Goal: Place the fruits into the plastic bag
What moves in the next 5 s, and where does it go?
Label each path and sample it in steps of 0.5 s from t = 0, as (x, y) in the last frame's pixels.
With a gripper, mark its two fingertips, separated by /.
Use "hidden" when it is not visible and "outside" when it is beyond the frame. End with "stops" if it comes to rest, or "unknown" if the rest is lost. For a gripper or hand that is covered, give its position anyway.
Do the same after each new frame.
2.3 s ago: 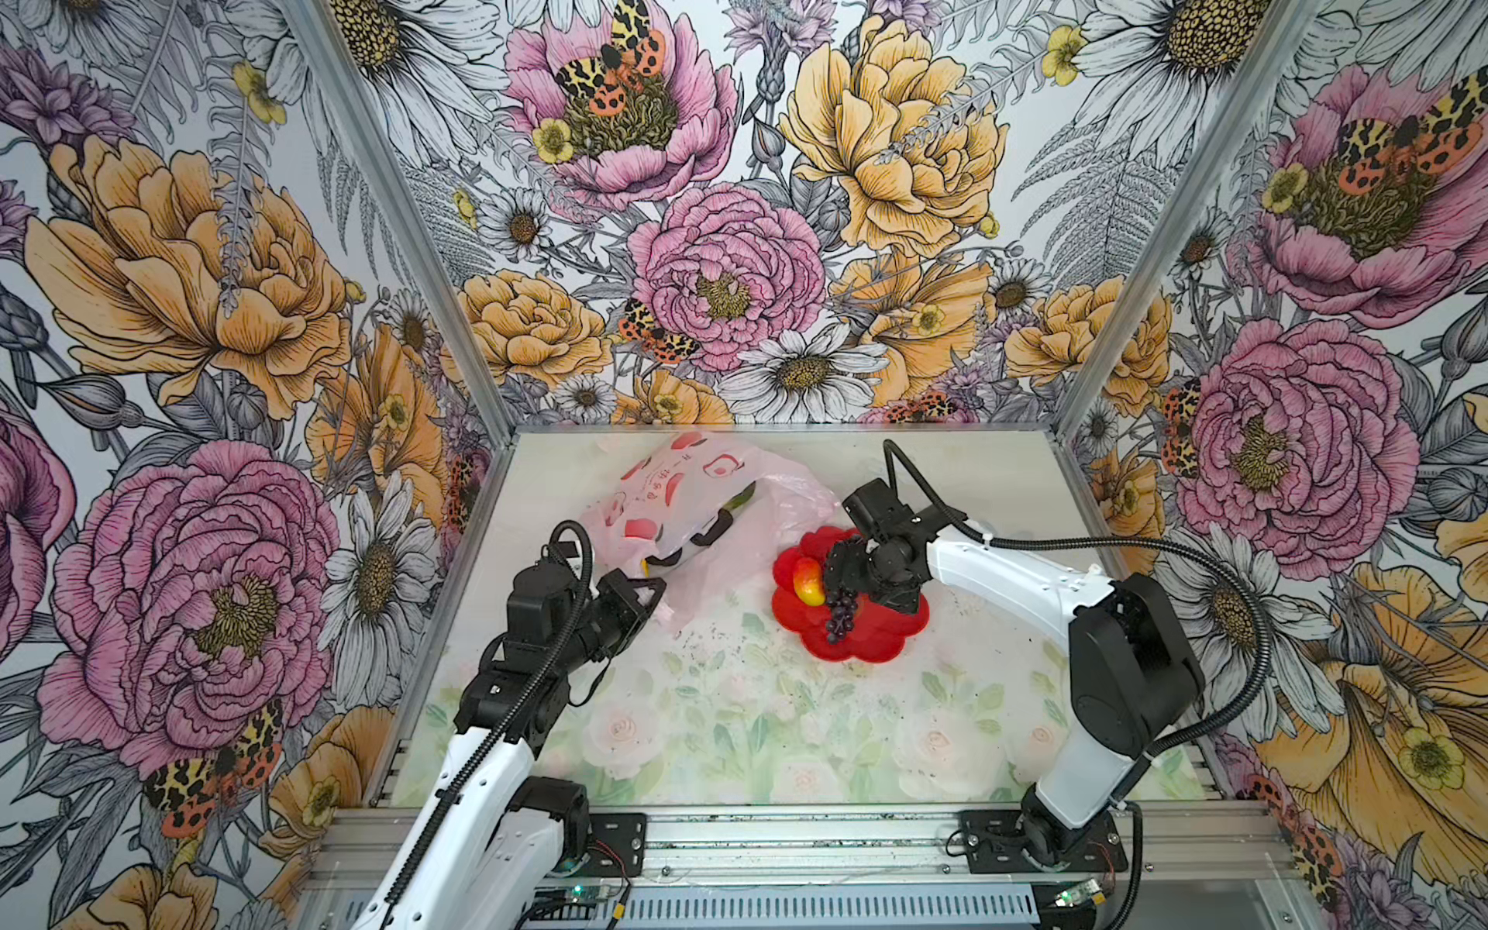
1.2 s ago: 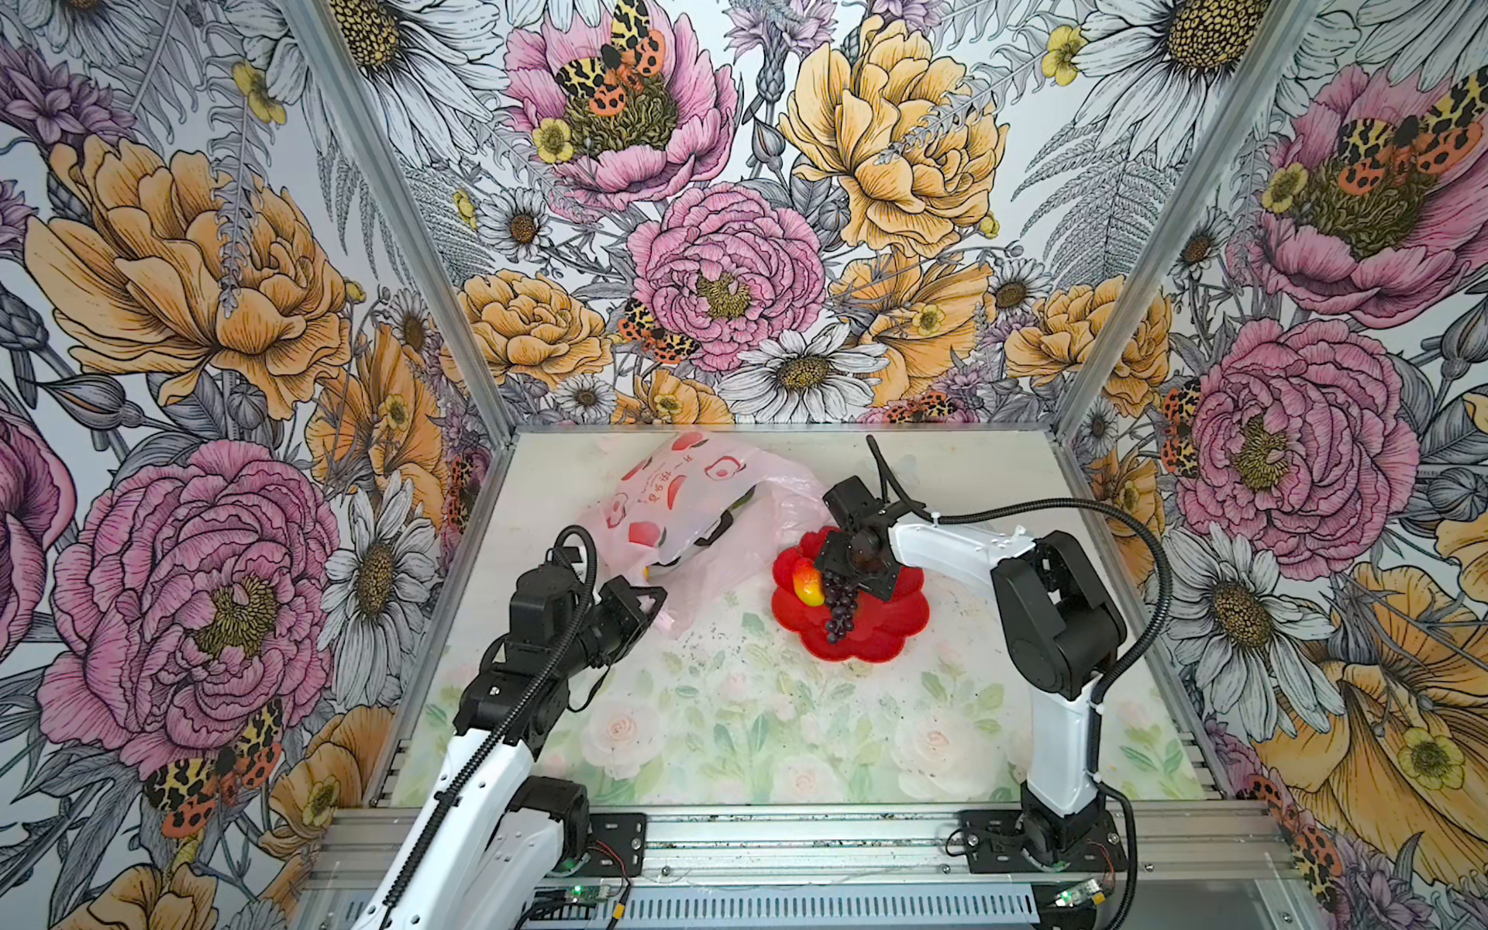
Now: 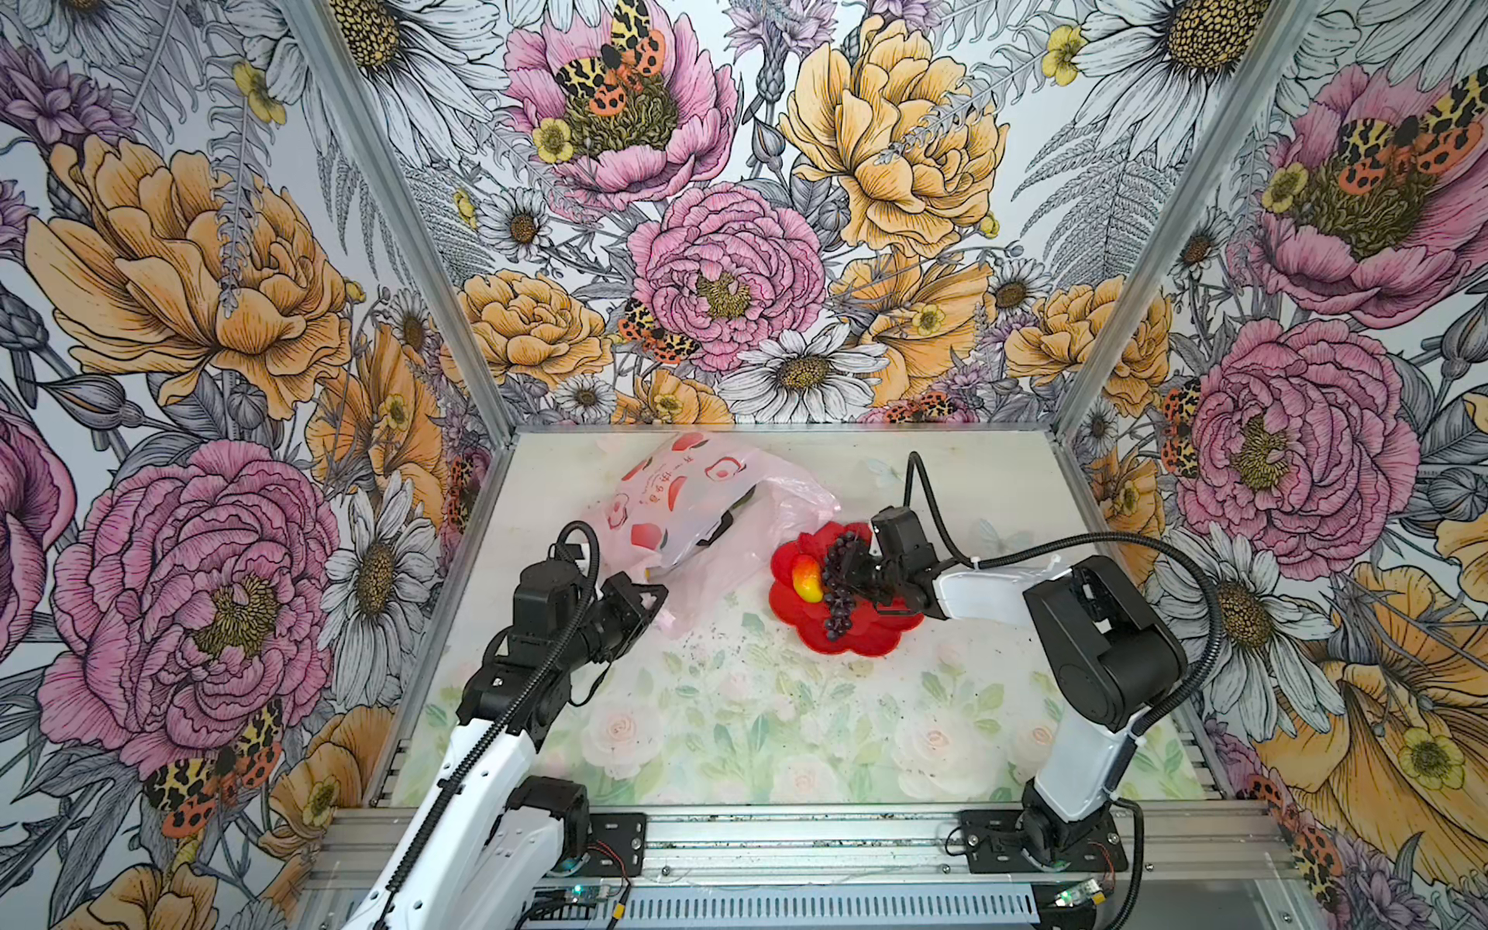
dark purple grape bunch: (842, 584) (858, 547) (852, 500) (792, 502) (744, 542) (737, 577) (732, 577) (736, 553) (741, 534) hidden hidden
robot's left gripper: (665, 591)/(666, 590) (666, 583)/(667, 582) (674, 565)/(675, 564) (684, 563)/(685, 562) (687, 563)/(687, 562) (703, 571)/(704, 570) (722, 610)/(724, 610) (718, 644)/(720, 644) (731, 608)/(733, 608) (748, 581)/(749, 581) (739, 582)/(740, 582)
robot's right gripper: (830, 567)/(841, 575) (839, 541)/(851, 547) (844, 486)/(856, 491) (753, 486)/(760, 491) (724, 536)/(731, 543) (717, 567)/(724, 575) (711, 559)/(718, 570) (722, 529)/(729, 544) (717, 501)/(722, 516) (711, 483)/(717, 499) (696, 474)/(728, 512)

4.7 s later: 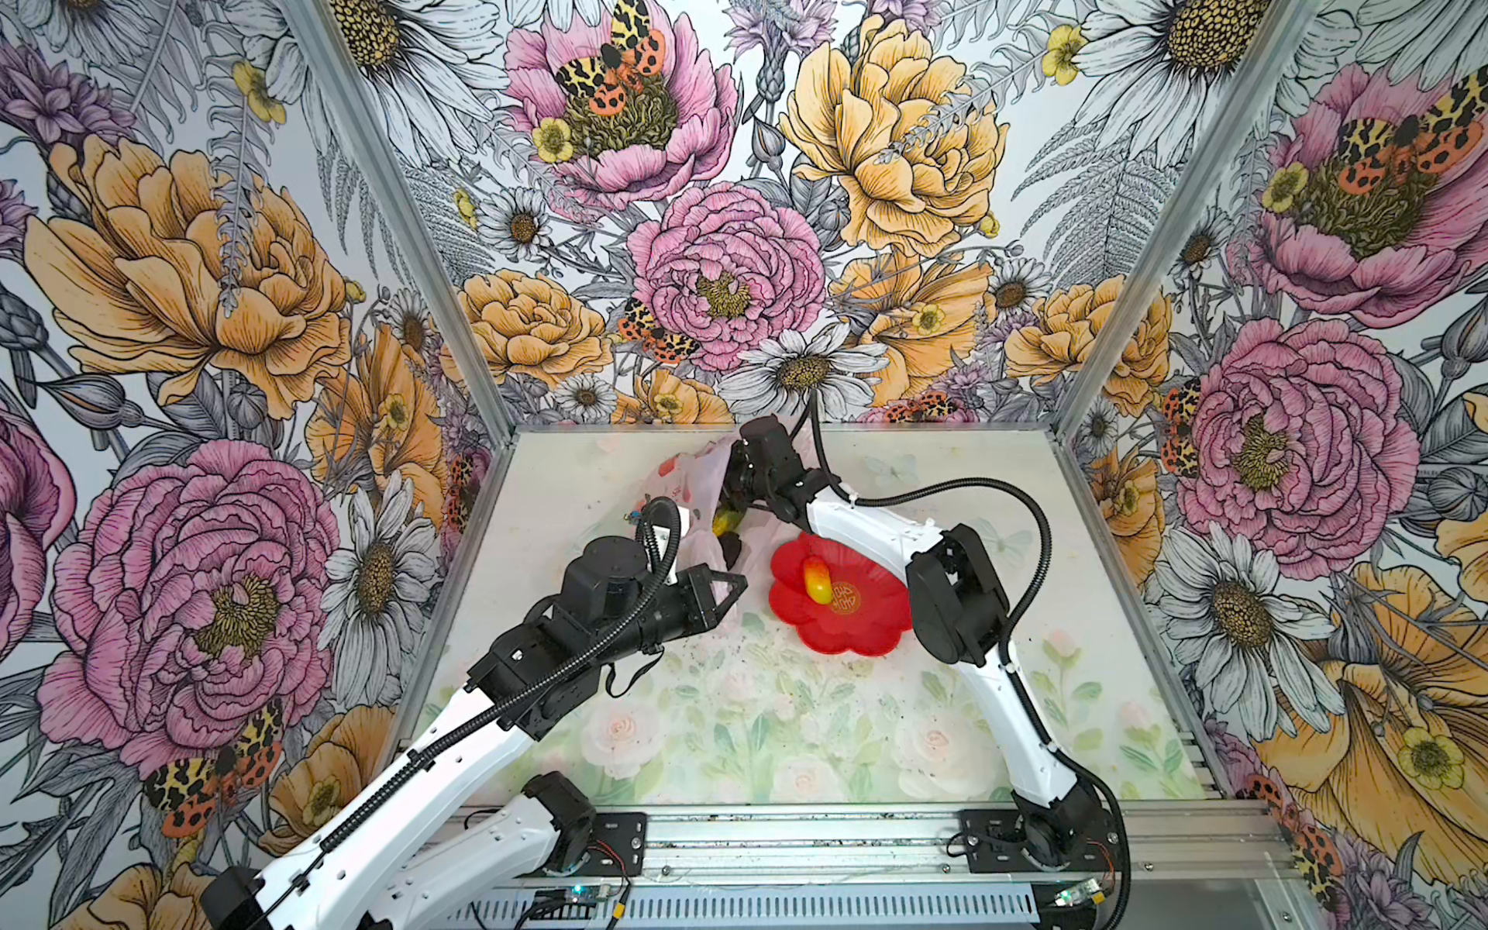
pink plastic bag: (698, 509) (701, 509) (710, 519) (732, 530) (742, 528) stops
robot's left gripper: (745, 584)/(746, 583) (729, 573)/(730, 572) (703, 565)/(704, 564) (693, 566)/(694, 565) (684, 552)/(685, 551) stops
robot's right gripper: (697, 455)/(710, 482) (709, 495)/(749, 527) (720, 466)/(767, 492) (769, 475)/(819, 498) (729, 543)/(774, 566) (780, 483)/(819, 496) (893, 572)/(942, 587) (835, 598)/(877, 601) (812, 582)/(845, 585) stops

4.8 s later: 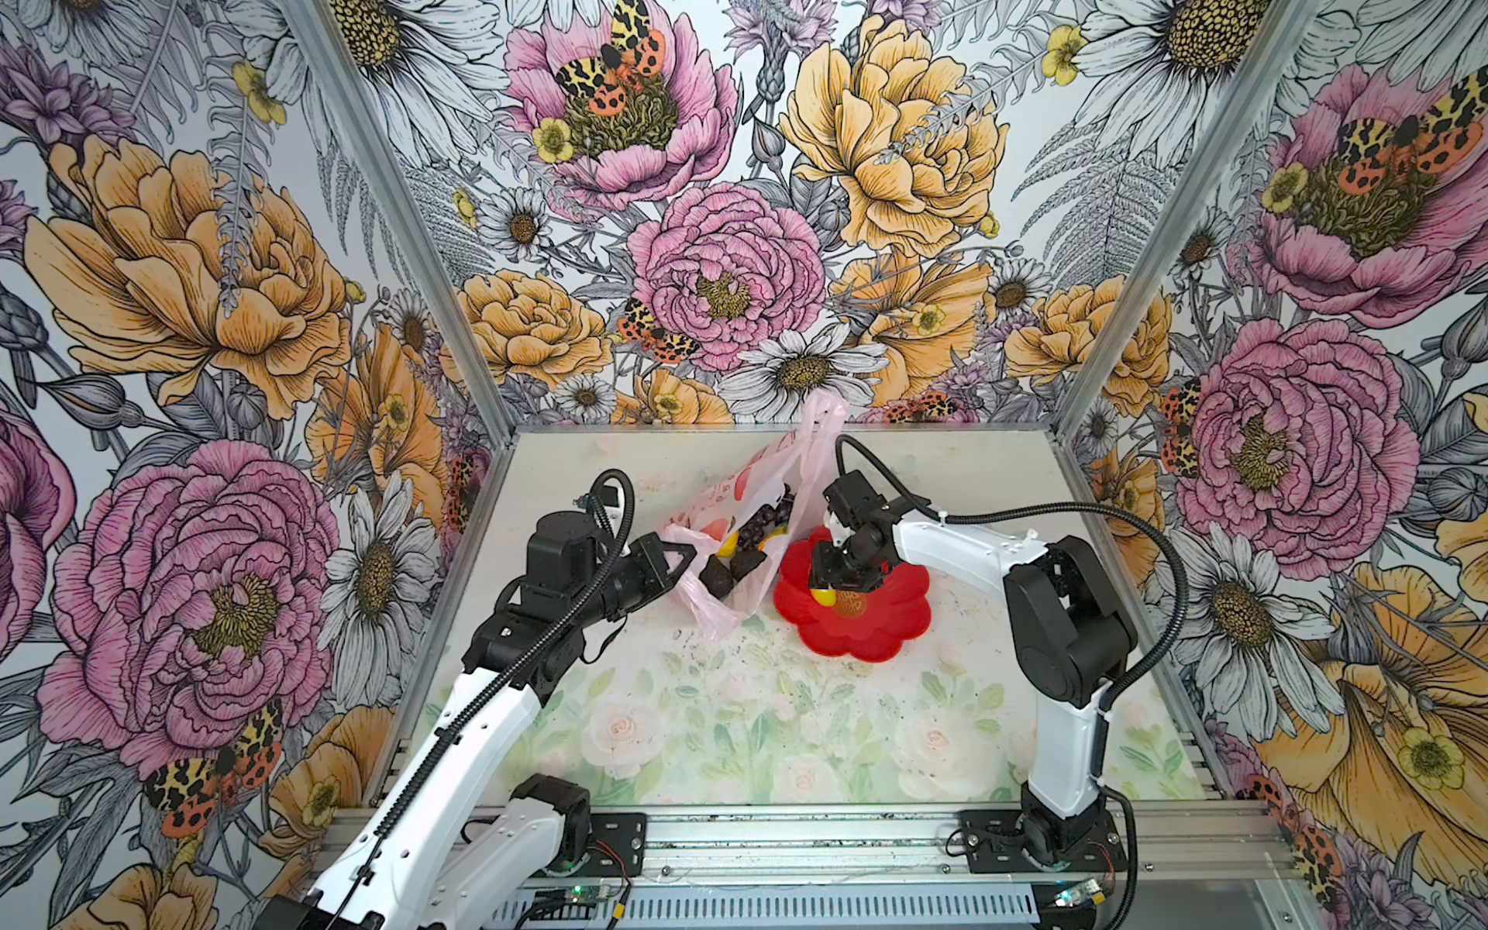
red-yellow mango: (825, 584) (830, 584) (844, 581) (882, 568) (890, 503) (835, 465) (782, 510) (757, 549) (737, 560) (714, 568) (705, 574)
robot's right gripper: (809, 584)/(836, 586) (810, 592)/(837, 593) (821, 578)/(843, 578) (869, 603)/(891, 606) (876, 508)/(892, 517) (827, 455)/(840, 468) (759, 523)/(774, 535) (746, 556)/(763, 569) (720, 550)/(737, 563) (693, 562)/(710, 574) (685, 580)/(703, 592)

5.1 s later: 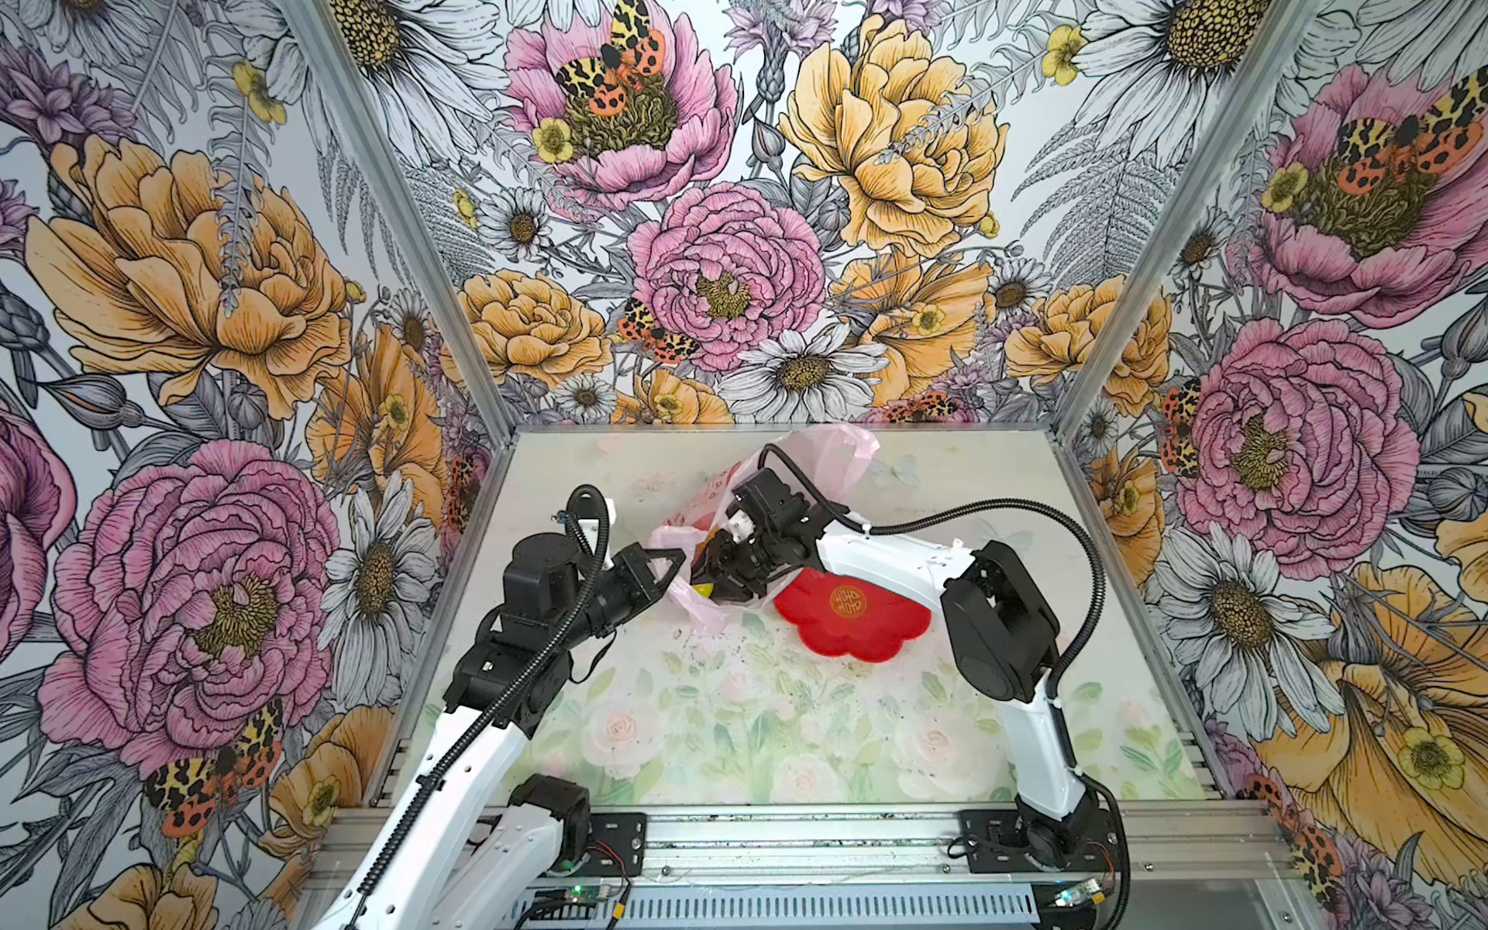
robot's left gripper: (682, 555)/(683, 555) (680, 556)/(682, 556) (681, 558)/(682, 557) (680, 561)/(681, 560) (677, 564)/(678, 563) (683, 561)/(684, 560) (682, 559)/(683, 558) (679, 557)/(679, 557) (676, 557)/(677, 557) (663, 557)/(664, 557) (644, 407)/(645, 406)
robot's right gripper: (685, 583)/(703, 594) (684, 583)/(704, 596) (672, 575)/(714, 603) (673, 576)/(716, 605) (692, 568)/(737, 592) (725, 555)/(772, 560) (818, 559)/(870, 534) (865, 516)/(917, 497) (829, 469)/(869, 462) (845, 451)/(846, 451) (831, 347)/(831, 347)

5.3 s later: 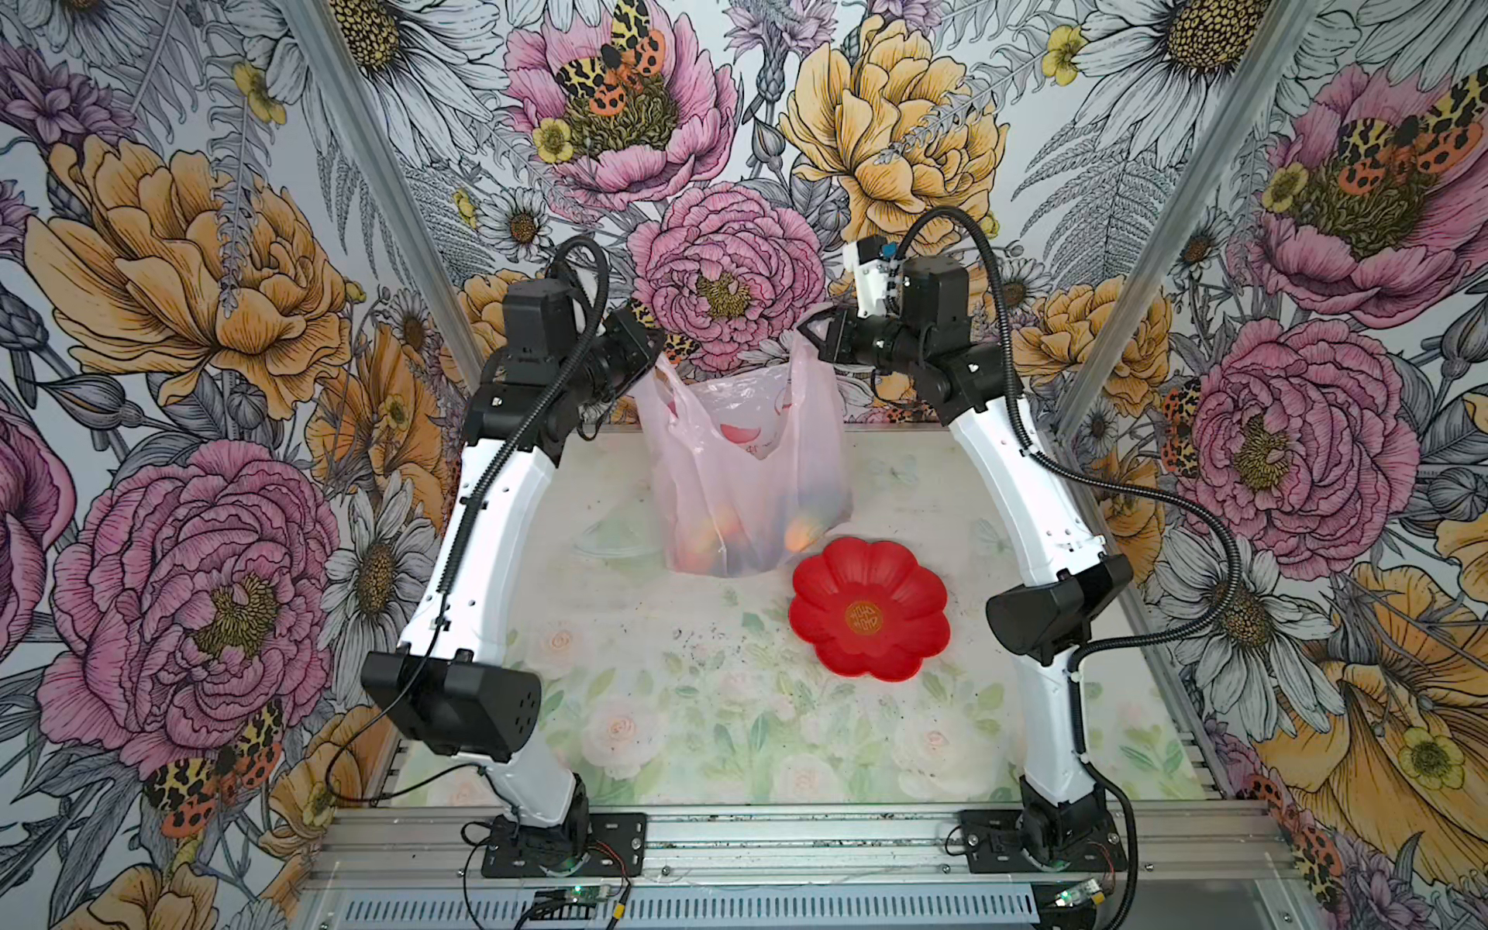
red-yellow mango: (723, 525) (725, 456) (816, 509) (770, 486) (790, 488) (793, 493) hidden hidden (793, 535) stops
pink plastic bag: (746, 472) (749, 412) (809, 460) (770, 428) (804, 446) (808, 465) (810, 485) stops
robot's left gripper: (662, 335)/(663, 334) (771, 306)/(772, 304) (748, 310)/(749, 309) (756, 308)/(757, 306) (773, 328)/(774, 327) (835, 379)/(836, 378) (851, 488)/(858, 484) (806, 465)/(850, 440) (741, 456)/(785, 432) (647, 506)/(698, 482) (585, 568)/(649, 553)
robot's right gripper: (802, 322)/(803, 322) (810, 329)/(810, 329) (851, 331)/(852, 331) (857, 340)/(857, 341) (866, 349)/(866, 349) (859, 364)/(860, 365) (830, 424)/(830, 424) (833, 425)/(848, 441) (893, 429)/(914, 450) (955, 477)/(1012, 488) (995, 541)/(1058, 558)

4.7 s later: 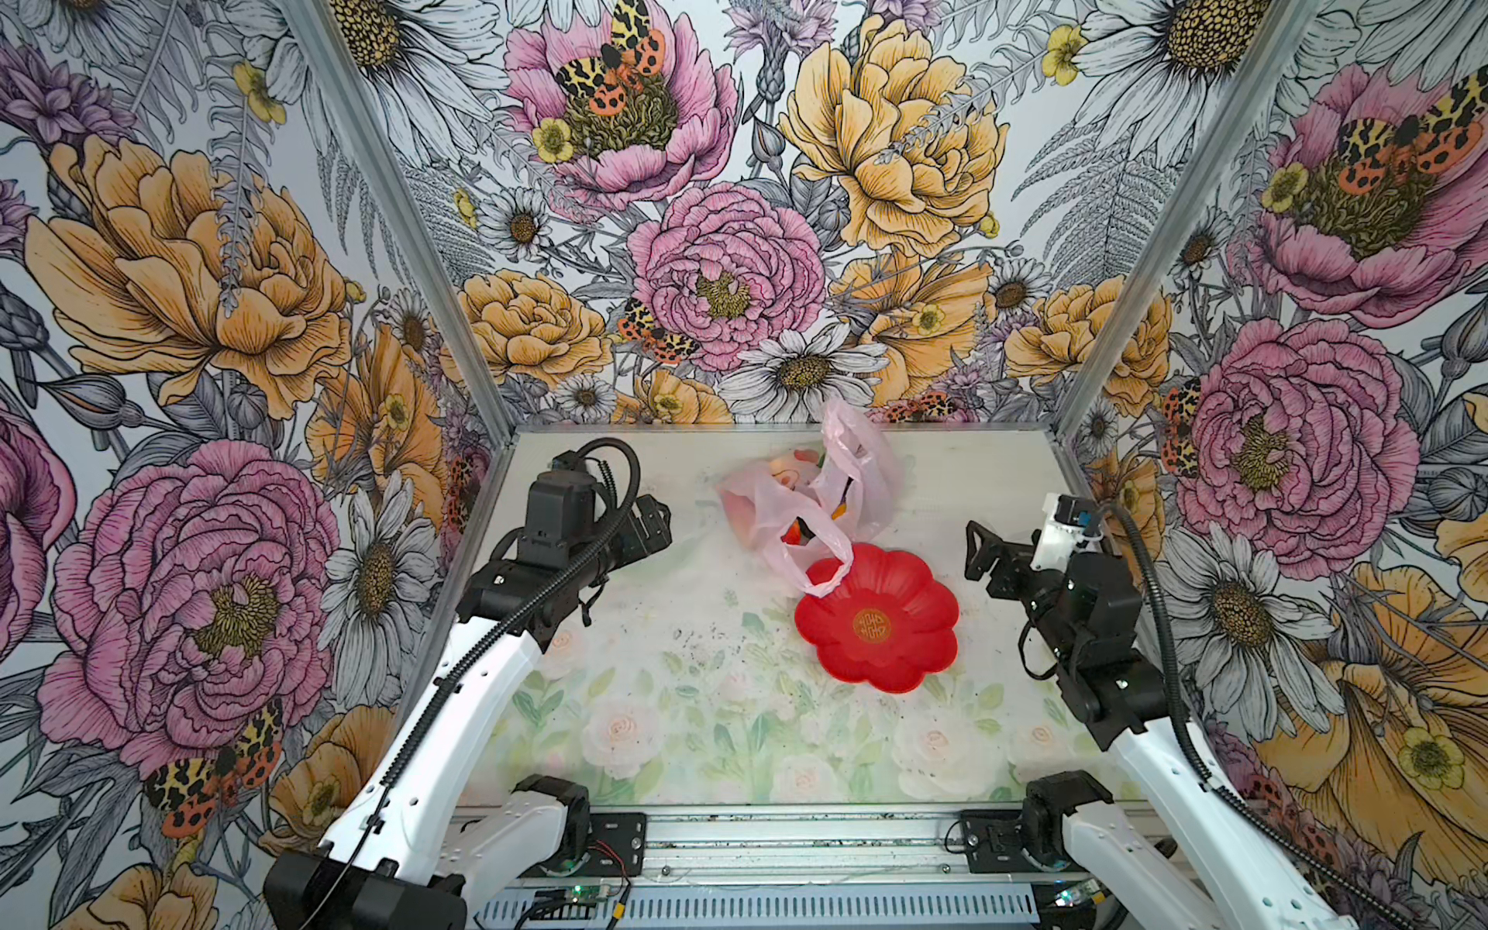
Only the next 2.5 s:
robot's left gripper: (612, 536)/(669, 512) (563, 585)/(626, 569) (525, 587)/(587, 562) (518, 580)/(578, 555) (543, 539)/(601, 525) (547, 547)/(606, 535)
robot's right gripper: (971, 524)/(1032, 533) (997, 556)/(1059, 576) (992, 547)/(1051, 563) (970, 536)/(1027, 542) stops

